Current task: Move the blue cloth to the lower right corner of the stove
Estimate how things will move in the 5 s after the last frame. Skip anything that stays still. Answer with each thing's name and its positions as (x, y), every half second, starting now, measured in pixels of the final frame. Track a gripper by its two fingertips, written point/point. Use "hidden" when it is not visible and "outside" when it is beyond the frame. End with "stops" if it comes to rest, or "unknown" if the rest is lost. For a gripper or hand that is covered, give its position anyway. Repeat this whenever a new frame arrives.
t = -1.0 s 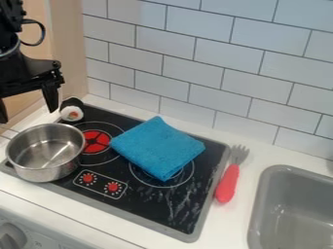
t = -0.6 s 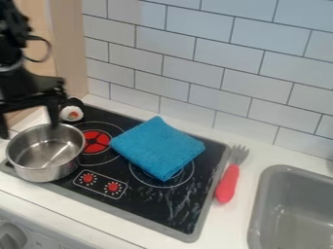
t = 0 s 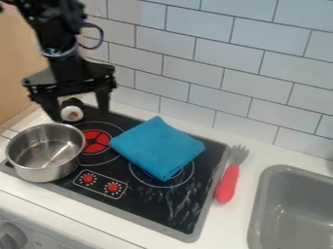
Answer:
blue cloth: (158, 148) (158, 148) (158, 147) (159, 146) (161, 146) (163, 148) (171, 161) (176, 175) (171, 198) (161, 211) (154, 216)
robot gripper: (59, 122)/(104, 113) (100, 124)/(145, 121) (130, 133)/(170, 132) (142, 142)/(179, 142) (144, 141)/(181, 141) (146, 144)/(183, 145) (153, 154)/(192, 157) (157, 168)/(198, 171) (151, 190)/(195, 194) (140, 203)/(186, 207) (136, 198)/(186, 203)

